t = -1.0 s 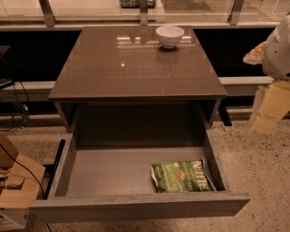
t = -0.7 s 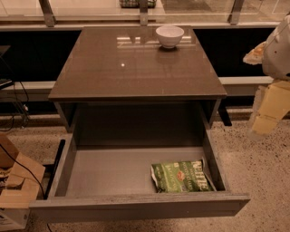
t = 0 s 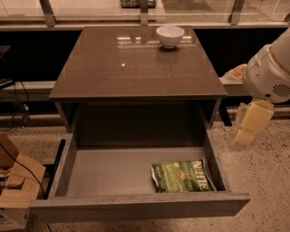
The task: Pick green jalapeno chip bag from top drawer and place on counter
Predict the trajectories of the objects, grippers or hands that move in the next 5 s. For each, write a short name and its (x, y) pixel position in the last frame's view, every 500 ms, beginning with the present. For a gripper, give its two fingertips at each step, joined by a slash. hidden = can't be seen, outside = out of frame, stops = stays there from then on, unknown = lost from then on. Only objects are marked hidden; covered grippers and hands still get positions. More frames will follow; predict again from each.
green jalapeno chip bag: (182, 178) (182, 178) (182, 178) (182, 178) (182, 178) (182, 178) (183, 178) (184, 176) (184, 174) (178, 151) (171, 125)
robot gripper: (223, 78)/(235, 148) (209, 96)/(221, 156) (202, 107)/(211, 164) (195, 124)/(203, 176) (189, 133)/(196, 181) (190, 144)/(196, 187) (195, 153)/(200, 190) (195, 159)/(198, 181) (194, 165)/(196, 173) (190, 143)/(191, 150) (185, 118)/(185, 126)

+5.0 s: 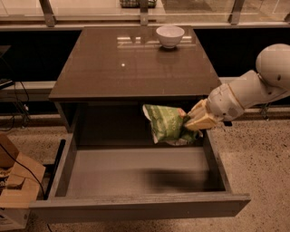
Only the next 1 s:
green jalapeno chip bag: (171, 125) (148, 98) (124, 71)
robot gripper: (185, 118)/(185, 126) (162, 88)/(162, 96) (138, 58)/(139, 67)

